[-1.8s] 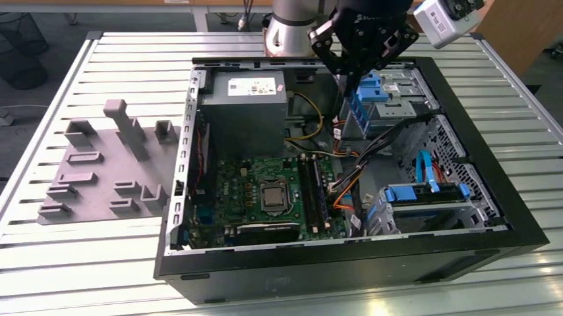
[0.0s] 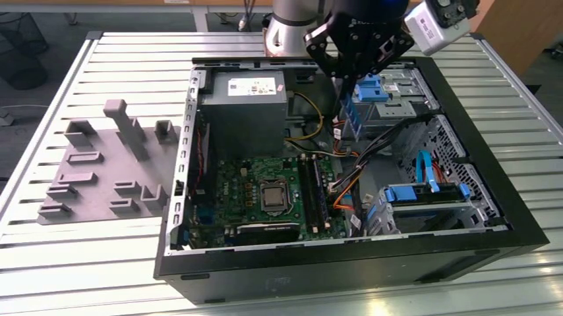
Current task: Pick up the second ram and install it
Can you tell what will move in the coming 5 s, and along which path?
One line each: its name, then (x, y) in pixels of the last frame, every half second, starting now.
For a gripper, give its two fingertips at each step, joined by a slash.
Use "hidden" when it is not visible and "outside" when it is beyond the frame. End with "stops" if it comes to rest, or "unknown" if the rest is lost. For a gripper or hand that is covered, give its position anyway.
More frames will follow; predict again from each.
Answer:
blue RAM stick: (347, 103) (346, 105) (345, 107) (345, 109) (345, 109) (343, 110) (340, 111) (333, 114) (330, 119) (328, 124) (327, 127)
gripper: (343, 105)/(340, 105) (342, 108)/(339, 108) (341, 111)/(338, 111) (340, 112)/(338, 113) (340, 113)/(338, 113) (340, 113)/(338, 113) (337, 114)/(334, 114) (329, 116)/(326, 116) (327, 120)/(324, 120) (325, 125)/(322, 126) (323, 131)/(321, 131)

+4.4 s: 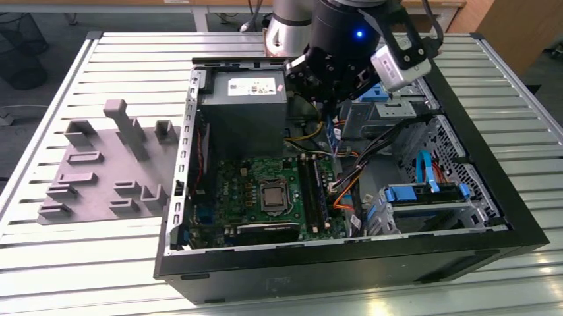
blue RAM stick: (328, 124) (327, 126) (326, 129) (325, 131) (324, 132) (323, 135) (322, 138) (321, 141) (320, 145) (319, 151) (318, 156)
gripper: (325, 124)/(323, 124) (324, 131)/(321, 131) (323, 131)/(321, 132) (323, 131)/(321, 132) (322, 132)/(320, 132) (321, 135)/(318, 135) (319, 139)/(316, 139) (318, 140)/(316, 140) (317, 143)/(315, 143) (316, 147)/(314, 147) (315, 150)/(313, 150)

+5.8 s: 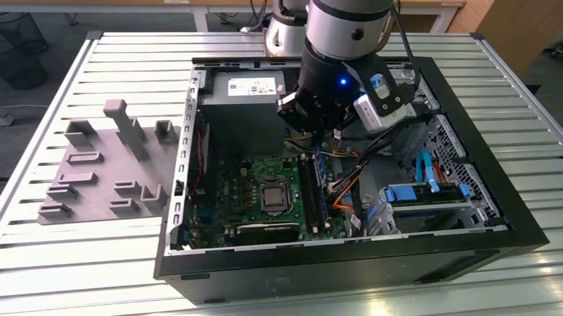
blue RAM stick: (318, 156) (317, 160) (317, 163) (317, 166) (317, 168) (317, 170) (317, 172) (317, 174) (316, 176) stops
gripper: (315, 150)/(312, 151) (315, 152)/(313, 152) (315, 155)/(312, 155) (314, 158)/(311, 158) (314, 159)/(311, 159) (313, 160)/(311, 160) (313, 162)/(311, 162) (313, 165)/(311, 165) (313, 167)/(310, 167) (312, 168)/(310, 168) (312, 171)/(309, 171)

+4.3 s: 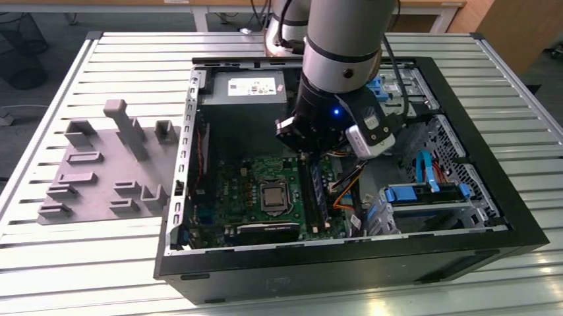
blue RAM stick: (315, 177) (315, 179) (315, 181) (314, 183) (314, 185) (314, 188) (314, 190) stops
gripper: (312, 168)/(310, 168) (312, 170)/(309, 170) (311, 173)/(309, 173) (311, 174)/(309, 174) (311, 174)/(309, 175) (311, 177)/(308, 177) (311, 181)/(308, 181) stops

